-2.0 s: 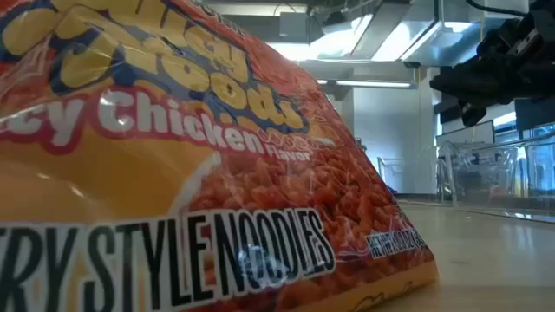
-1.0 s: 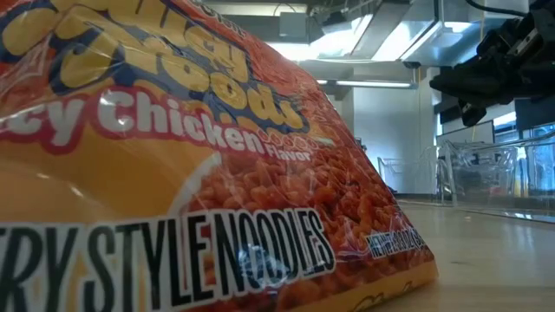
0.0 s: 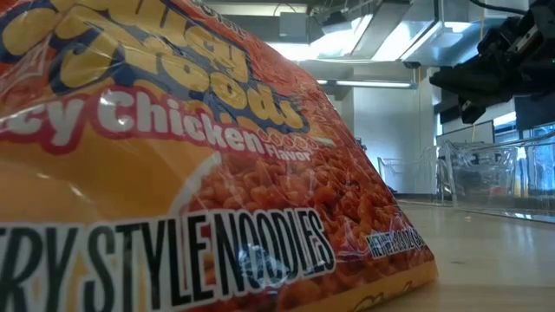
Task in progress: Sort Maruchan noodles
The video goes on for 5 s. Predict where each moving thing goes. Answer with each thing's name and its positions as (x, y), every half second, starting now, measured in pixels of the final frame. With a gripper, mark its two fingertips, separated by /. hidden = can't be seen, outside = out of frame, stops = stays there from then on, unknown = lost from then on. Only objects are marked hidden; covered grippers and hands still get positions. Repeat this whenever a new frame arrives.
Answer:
yellow Maruchan ramen packet: hidden hidden hidden hidden hidden hidden hidden hidden hidden (340, 154) (349, 113)
robot's left gripper: (144, 96)/(144, 96) (153, 57)/(153, 57) (171, 50)/(171, 50) (184, 75)/(184, 75) (176, 108)/(176, 108) (199, 132)/(199, 132) (201, 208)/(201, 208) (225, 206)/(225, 206) (235, 195)/(235, 195) (209, 142)/(209, 141) (249, 54)/(249, 50)
robot's right gripper: (434, 76)/(433, 77) (433, 67)/(432, 68) (421, 62)/(421, 62) (380, 63)/(380, 63) (326, 87)/(325, 88) (328, 155)/(328, 157) (313, 178)/(316, 200) (292, 165)/(297, 195) (287, 149)/(286, 166) (302, 135)/(300, 142) (326, 105)/(324, 110)

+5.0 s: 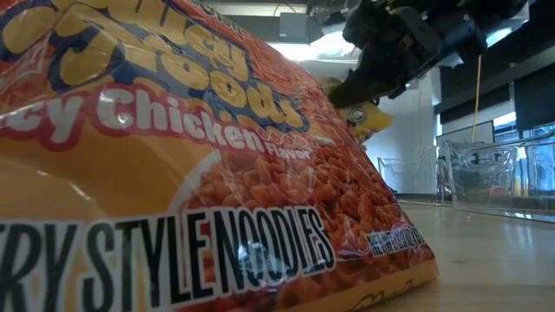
yellow Maruchan ramen packet: (349, 113) (346, 108) (347, 107) (347, 106) (343, 104) (331, 64) (318, 37) (312, 24) (311, 16) stops
robot's left gripper: (249, 54)/(249, 50) (267, 72)/(269, 47) (293, 121)/(300, 100) (303, 128)/(310, 108) (303, 122)/(307, 111) (298, 76)/(301, 66) (305, 28)/(310, 17) (303, 24)/(308, 14) (304, 12)/(309, 0) (305, 8)/outside (305, 16)/outside
robot's right gripper: (326, 105)/(324, 110) (324, 100)/(321, 105) (322, 98)/(320, 103) (322, 98)/(319, 103) (334, 80)/(327, 92) (386, 42)/(372, 60) (378, 10)/(365, 35) outside/(333, 28) outside/(317, 9) outside/(315, 4) outside/(315, 5)

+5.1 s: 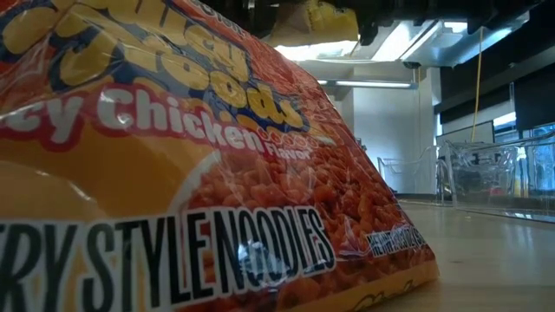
yellow Maruchan ramen packet: (312, 19) (310, 15) (310, 32) (297, 54) hidden hidden hidden hidden hidden hidden hidden
robot's left gripper: (304, 20)/outside (246, 38)/(249, 16) (233, 93)/(235, 74) (233, 111)/(235, 95) (233, 114)/(235, 99) (233, 115)/(234, 100) (233, 115)/(234, 100) (233, 115)/(234, 100) (234, 112)/(235, 97) (233, 108)/(234, 89) (239, 82)/(242, 65)
robot's right gripper: outside/(315, 5) outside/(308, 2) (307, 31)/(308, 35) (288, 77)/(289, 78) (286, 128)/(287, 129) (288, 154)/(288, 155) (285, 161)/(285, 161) (287, 164)/(288, 161) (290, 141)/(291, 140) (320, 78)/(317, 92) (377, 75)/(362, 93)

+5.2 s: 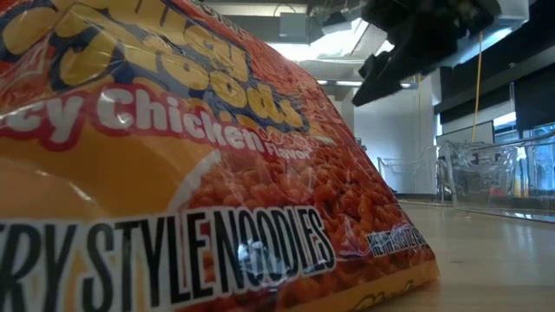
robot's left gripper: (195, 94)/(203, 76) (14, 137)/(35, 142) (20, 164)/(44, 161) (18, 184)/(43, 175) (39, 200)/(62, 186) (80, 191)/(89, 182) (90, 179)/(90, 178) (143, 138)/(143, 138) (184, 98)/(184, 98) (212, 77)/(212, 77) (227, 59)/(227, 59)
robot's right gripper: (376, 85)/(356, 101) (371, 121)/(346, 129) (365, 113)/(341, 123) (364, 114)/(340, 123) (364, 123)/(340, 130) (359, 127)/(338, 133) (360, 128)/(339, 134) (338, 111)/(325, 120) (306, 77)/(299, 98) (270, 91)/(265, 121) (254, 88)/(250, 111)

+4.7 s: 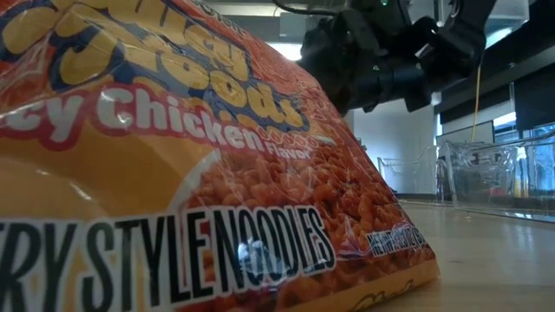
yellow Maruchan ramen packet: hidden hidden hidden (290, 79) (284, 70) (276, 56) (267, 42) (265, 30) (267, 21) (268, 11) (270, 6)
robot's left gripper: (217, 78)/(217, 78) (226, 60)/(226, 56) (234, 74)/(237, 43) (252, 40)/(256, 8) (242, 82)/(244, 52) (242, 86)/(246, 62) (238, 70)/(241, 46) (230, 51)/(233, 22) (223, 26)/outside (249, 22)/outside (257, 7)/outside
robot's right gripper: (260, 88)/(254, 120) (254, 94)/(251, 106) (266, 115)/(264, 120) (287, 122)/(284, 125) (285, 90)/(282, 94) (277, 67)/(274, 72) (271, 46)/(269, 52) (272, 21)/(271, 26) outside/(287, 2) outside outside

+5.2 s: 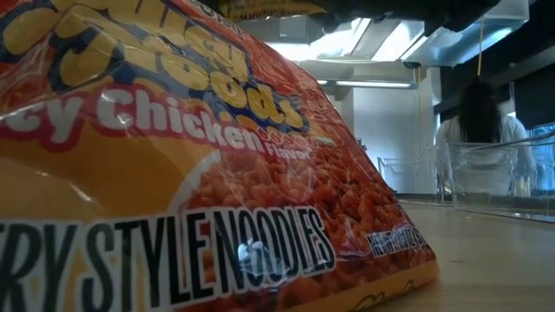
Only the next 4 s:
yellow Maruchan ramen packet: (271, 4) (272, 19) (271, 36) (270, 45) (269, 43) (276, 39) (283, 35) (296, 57) hidden
robot's left gripper: (257, 5)/outside (254, 35)/(256, 25) (249, 62)/(250, 58) (247, 69)/(248, 65) (248, 68)/(248, 63) (248, 68)/(249, 63) (236, 74)/(240, 66) (225, 84)/(229, 78) (224, 85)/(228, 78)
robot's right gripper: outside (317, 14)/(317, 26) outside/(310, 7) (273, 13)/(274, 29) (261, 51)/(264, 60) (260, 52)/(261, 56) (267, 37)/(267, 39) (288, 54)/(290, 55) (282, 118)/(284, 119)

